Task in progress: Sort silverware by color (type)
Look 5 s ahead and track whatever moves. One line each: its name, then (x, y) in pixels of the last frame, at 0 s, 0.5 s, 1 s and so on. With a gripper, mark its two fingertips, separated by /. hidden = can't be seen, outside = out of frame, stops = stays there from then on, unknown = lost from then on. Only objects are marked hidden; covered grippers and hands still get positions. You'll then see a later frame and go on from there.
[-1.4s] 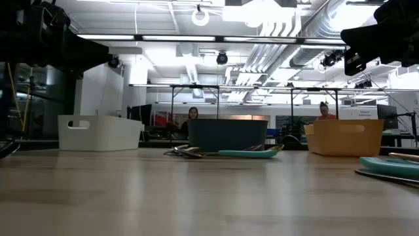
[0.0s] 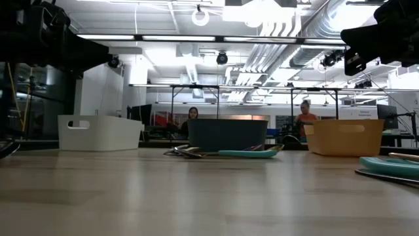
robot's right gripper: (342, 36)/(342, 36) (342, 36)/(342, 36) (342, 36)/(342, 36) (342, 36)/(342, 36) (342, 36)/(342, 36) (342, 36)/(342, 36) (342, 36)/(342, 36) (342, 36)/(342, 36) (342, 36)/(342, 36) (342, 36)/(341, 36) (325, 13)/(322, 17)

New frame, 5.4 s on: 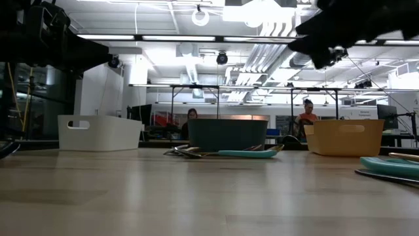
teal-handled spoon: (230, 153) (230, 153) (230, 153) (233, 153) (245, 148) (274, 116) (279, 71) (274, 55) (282, 62) (312, 84) (340, 124)
robot's right gripper: (292, 34)/(284, 48) (238, 109)/(235, 107) (232, 155)/(228, 150) (242, 163)/(240, 161) (245, 162)/(244, 162) (286, 124)/(284, 125) (271, 57)/(271, 61) (268, 54)/(269, 57) (277, 66)/(280, 66) (312, 89)/(315, 89) (341, 124)/(345, 124)

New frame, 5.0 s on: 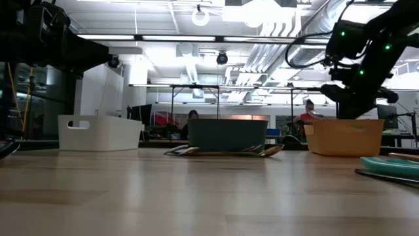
robot's left gripper: (112, 57)/(109, 51) (112, 57)/(109, 52) (112, 57)/(109, 51) (112, 57)/(109, 52) (112, 57)/(109, 52) (112, 57)/(109, 51) (112, 57)/(109, 51) (112, 57)/(109, 51) (113, 44)/(110, 35) (116, 28)/(111, 16) (88, 52)/(78, 37)
robot's right gripper: (341, 124)/(345, 124) (346, 130)/(349, 130) (338, 132)/(349, 134) (286, 65)/(291, 74) (266, 37)/(265, 51) (258, 46)/(254, 57) (256, 28)/(251, 40) outside/(248, 12) (253, 4)/(244, 18) (252, 11)/(244, 26) (251, 15)/(244, 28)

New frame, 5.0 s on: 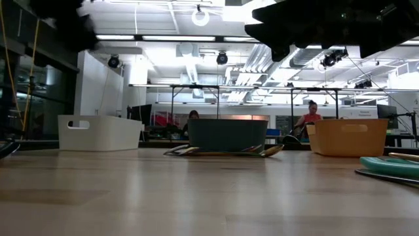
copper-colored utensil: hidden hidden hidden hidden hidden (9, 121) (56, 54) (144, 29) (169, 29) (143, 47) (118, 92)
dark metal spoon: (7, 150) (7, 150) (7, 150) (8, 150) (10, 151) (14, 153) stops
robot's left gripper: (88, 52)/(78, 37) outside outside outside outside outside (85, 18)/(85, 17) (163, 16)/(163, 15) outside (155, 37)/(155, 37) (121, 92)/(122, 92)
robot's right gripper: (251, 15)/(244, 28) (251, 16)/(244, 29) (251, 16)/(244, 29) (251, 17)/(244, 30) (251, 17)/(244, 30) (251, 17)/(244, 30) (251, 17)/(244, 30) (251, 16)/(244, 29) (251, 17)/(244, 30) (251, 17)/(244, 30) (251, 24)/(244, 38)

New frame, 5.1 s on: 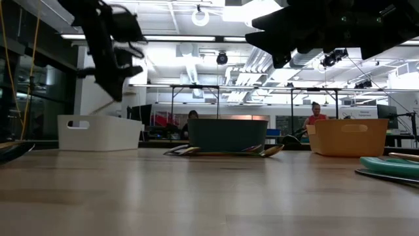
copper-colored utensil: (113, 102) (92, 125) hidden hidden hidden hidden hidden hidden hidden hidden hidden
robot's left gripper: (118, 103)/(119, 103) (113, 124)/(114, 125) (116, 105)/(122, 106) (133, 67)/(138, 61) (136, 31)/(132, 19) (136, 21)/(131, 9) (136, 21)/(131, 9) (134, 17)/(128, 5) stops
robot's right gripper: (251, 24)/(244, 38) (251, 24)/(244, 38) (251, 24)/(244, 38) (251, 24)/(244, 37) (251, 24)/(244, 37) (248, 34)/(242, 51) (405, 82)/(371, 97) outside outside outside/(394, 162) outside/(407, 181)

